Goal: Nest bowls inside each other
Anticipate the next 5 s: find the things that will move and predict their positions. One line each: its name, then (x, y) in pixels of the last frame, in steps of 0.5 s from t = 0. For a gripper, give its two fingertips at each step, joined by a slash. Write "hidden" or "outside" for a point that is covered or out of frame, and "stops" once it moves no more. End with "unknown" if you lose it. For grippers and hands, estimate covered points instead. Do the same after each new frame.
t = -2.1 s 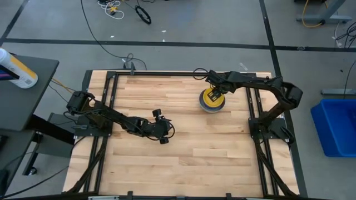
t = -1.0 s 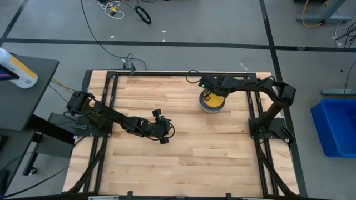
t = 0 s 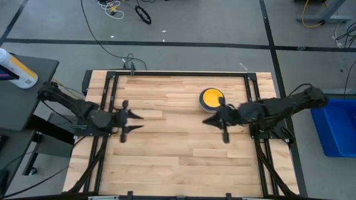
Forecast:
robot's left gripper: (144, 118)/(144, 125) (132, 124)/(131, 130) (131, 122)/(130, 129) (131, 122)/(129, 129) (128, 129)/(125, 135) (127, 128)/(124, 134) (119, 150)/(113, 155) (127, 141)/(123, 147) (137, 128)/(135, 135) stops
robot's right gripper: (203, 121)/(203, 121) (226, 143)/(226, 142) (226, 126)/(226, 126) (225, 126)/(225, 125) (230, 134)/(230, 134) (233, 135)/(233, 135) (239, 142)/(239, 142) (242, 144)/(241, 144) (240, 143)/(239, 142) (235, 147)/(234, 146) (229, 136)/(229, 136)

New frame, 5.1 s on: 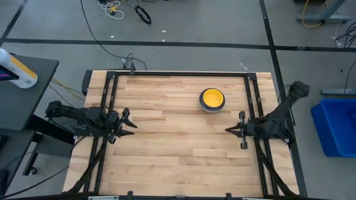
robot's left gripper: (137, 128)/(134, 133) (138, 128)/(135, 134) (137, 128)/(135, 134) (138, 127)/(135, 133) (135, 131)/(132, 137) (132, 127)/(129, 133) (138, 124)/(136, 130) (139, 116)/(138, 122) stops
robot's right gripper: (226, 131)/(226, 130) (224, 137)/(223, 136) (233, 140)/(233, 140) (233, 139)/(233, 139) (236, 146)/(236, 145) (237, 146)/(237, 146) (239, 148)/(239, 148) (238, 146)/(237, 145) (246, 155)/(245, 154) (229, 126)/(229, 126) (226, 131)/(226, 131)

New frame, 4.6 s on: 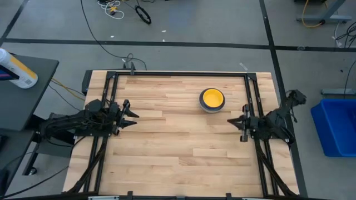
robot's right gripper: (228, 122)/(228, 121) (227, 134)/(227, 134) stops

